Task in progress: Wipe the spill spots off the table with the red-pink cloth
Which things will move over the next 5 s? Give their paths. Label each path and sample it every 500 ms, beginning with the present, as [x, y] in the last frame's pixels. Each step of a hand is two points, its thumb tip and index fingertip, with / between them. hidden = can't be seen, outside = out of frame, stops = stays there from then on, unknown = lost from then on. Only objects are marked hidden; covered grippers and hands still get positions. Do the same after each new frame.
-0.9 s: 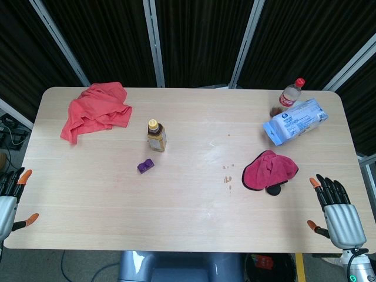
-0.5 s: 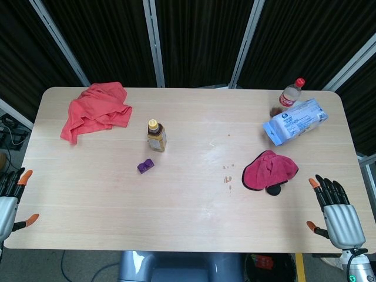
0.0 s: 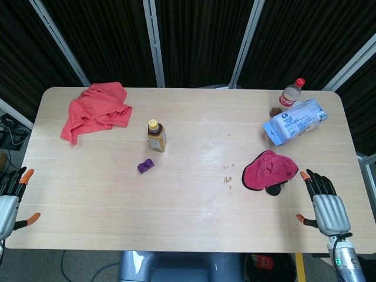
red-pink cloth with black trim: [270, 172] [270, 172] [270, 172] [270, 172] [270, 172] [267, 172] [256, 173] [230, 184] [223, 188] [250, 177] [253, 176]
right robot hand: [297, 215]/[301, 172] [282, 194]/[280, 156] [276, 191]/[274, 156] [271, 188]/[268, 157] [270, 186]/[267, 159] [269, 184]/[267, 163] [259, 182]/[257, 164] [232, 192]/[227, 174] [225, 197]/[219, 179] [253, 187]/[250, 168] [252, 186]/[252, 167]

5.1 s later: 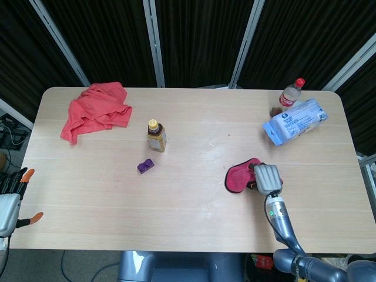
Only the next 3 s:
red-pink cloth with black trim: [252, 176] [221, 184] [221, 180] [238, 169] [253, 169] [263, 180] [256, 187]
right robot hand: [251, 186]/[250, 167] [220, 193]/[217, 174] [221, 189]/[218, 170] [238, 178]/[238, 159] [258, 177]/[258, 157] [271, 189]/[270, 164] [271, 197]/[269, 158]

